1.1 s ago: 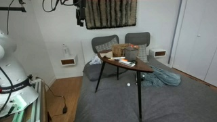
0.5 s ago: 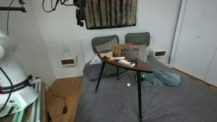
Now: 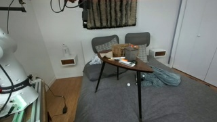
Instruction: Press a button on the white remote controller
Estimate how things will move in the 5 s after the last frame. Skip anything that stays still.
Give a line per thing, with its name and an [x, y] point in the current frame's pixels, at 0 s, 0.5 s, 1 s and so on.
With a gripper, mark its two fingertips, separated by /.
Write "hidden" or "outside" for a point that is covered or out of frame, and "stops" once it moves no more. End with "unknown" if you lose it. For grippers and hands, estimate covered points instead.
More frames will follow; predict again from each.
gripper: [85, 28]/[84, 26] [98, 31]/[100, 28] [109, 34]/[111, 31] [109, 34]/[111, 31] [111, 43]/[113, 40] [117, 51]/[118, 51] [121, 54]/[121, 54] [125, 58]/[125, 58] [126, 59]/[126, 59] [125, 60]/[125, 60] [126, 62]/[126, 62]

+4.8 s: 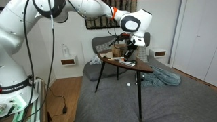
gripper: [125, 62]/[125, 62] [126, 62]/[126, 62] [128, 61]/[128, 61] [128, 62]/[128, 62] [129, 63]/[129, 63] [130, 63]/[130, 63] [129, 60]/[129, 60] [129, 57]/[130, 56] [127, 56]/[129, 53] [125, 55]/[124, 51] [117, 58]/[114, 55]

